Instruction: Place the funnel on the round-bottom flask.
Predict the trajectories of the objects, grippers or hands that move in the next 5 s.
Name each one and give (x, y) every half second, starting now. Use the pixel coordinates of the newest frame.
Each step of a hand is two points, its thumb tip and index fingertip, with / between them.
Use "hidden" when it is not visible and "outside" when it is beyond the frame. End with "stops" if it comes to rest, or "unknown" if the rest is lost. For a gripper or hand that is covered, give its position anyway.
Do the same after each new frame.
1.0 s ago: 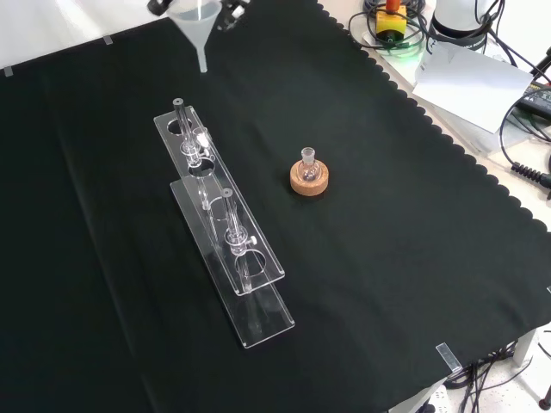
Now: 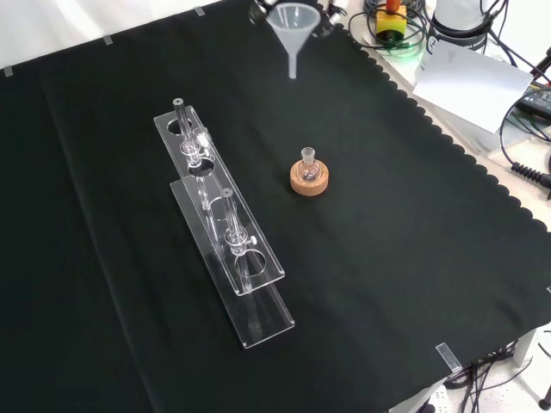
translucent plastic funnel: (293, 30) (305, 53) (307, 76) (308, 91) (313, 102) (318, 116) (316, 118) (313, 115) (311, 110) stops
white five-fingered robot hand: (317, 33)/(263, 16) (328, 56)/(275, 41) (329, 79)/(277, 66) (330, 94)/(280, 83) (334, 104)/(284, 94) (341, 120)/(289, 110) (339, 122)/(288, 112) (336, 120)/(285, 108) (332, 114)/(282, 102) stops

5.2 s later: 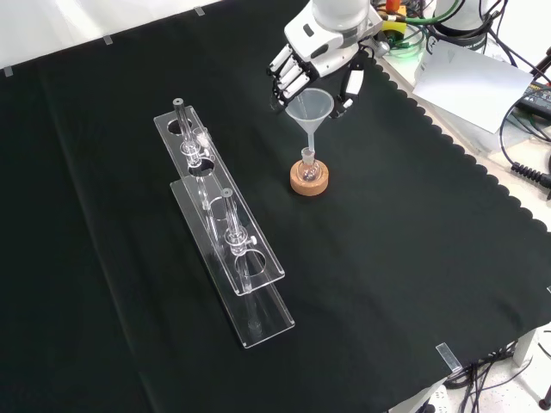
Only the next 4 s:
translucent plastic funnel: (310, 111) (307, 114) (304, 118) (303, 123) (304, 127) (305, 128) (304, 130) (300, 135) (300, 135)
white five-fingered robot hand: (331, 115)/(282, 104) (329, 118)/(280, 108) (325, 121)/(276, 111) (322, 125)/(275, 115) (324, 129)/(277, 120) (326, 129)/(278, 121) (328, 128)/(277, 122) (330, 127)/(273, 123) (331, 127)/(271, 120)

